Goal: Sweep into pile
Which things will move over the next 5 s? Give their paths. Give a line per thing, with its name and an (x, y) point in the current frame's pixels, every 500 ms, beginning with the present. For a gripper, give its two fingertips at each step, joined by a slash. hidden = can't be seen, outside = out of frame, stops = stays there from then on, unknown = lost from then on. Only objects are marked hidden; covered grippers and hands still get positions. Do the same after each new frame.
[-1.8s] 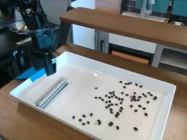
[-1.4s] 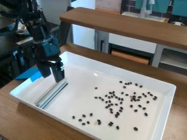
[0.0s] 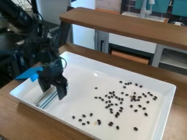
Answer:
silver aluminium bar: (51, 93) (58, 97) (64, 100) (74, 108) (88, 118) (101, 129) (102, 117) (89, 80) (87, 77) (88, 82) (90, 86)
white tray: (96, 98) (96, 98) (96, 98) (96, 99) (95, 100) (94, 101) stops
black beans: (119, 103) (119, 103) (119, 104) (119, 105) (119, 109) (121, 113) stops
black robot gripper: (46, 91)/(62, 99) (52, 95)/(65, 102) (58, 100)/(69, 106) (68, 107)/(78, 113) (82, 118)/(92, 124) (95, 129)/(106, 135) (95, 117)/(107, 123) (82, 79)/(93, 84) (82, 76)/(91, 81) (84, 81)/(93, 86) (86, 85)/(94, 90)

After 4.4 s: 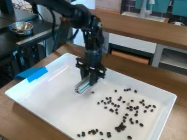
silver aluminium bar: (88, 82) (89, 86) (95, 90) (107, 96) (118, 101) (130, 105) (145, 114) (130, 101) (105, 90) (88, 101) (81, 110)
black beans: (122, 114) (122, 114) (122, 114) (123, 114) (126, 115) (132, 117) (142, 119) stops
black robot gripper: (84, 80)/(93, 86) (86, 84)/(94, 89) (91, 89)/(99, 94) (102, 94)/(112, 100) (113, 99)/(123, 105) (124, 105)/(136, 110) (139, 114)/(152, 117) (124, 101)/(137, 103) (99, 89)/(111, 92) (83, 99)/(94, 103) (76, 107)/(87, 112)

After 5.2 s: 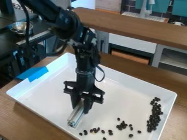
silver aluminium bar: (79, 112) (86, 121) (99, 122) (119, 121) (132, 114) (142, 111) (139, 108) (117, 103) (104, 103) (110, 112) (127, 120)
white tray: (95, 101) (95, 101) (96, 99) (96, 98) (97, 95) stops
black beans: (141, 120) (142, 120) (144, 115) (147, 113) (151, 107) (154, 105) stops
black robot gripper: (75, 109)/(86, 114) (81, 119)/(92, 124) (94, 120)/(105, 124) (113, 120)/(126, 124) (126, 114)/(138, 116) (136, 112)/(149, 114) (132, 110)/(145, 111) (111, 102)/(122, 105) (99, 102)/(109, 107) (104, 111)/(115, 117) (121, 119)/(132, 124)

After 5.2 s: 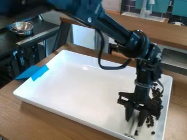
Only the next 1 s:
silver aluminium bar: (134, 123) (141, 124) (113, 94)
black robot gripper: (128, 121)/(140, 126) (135, 123)/(148, 127) (108, 94)/(119, 96)

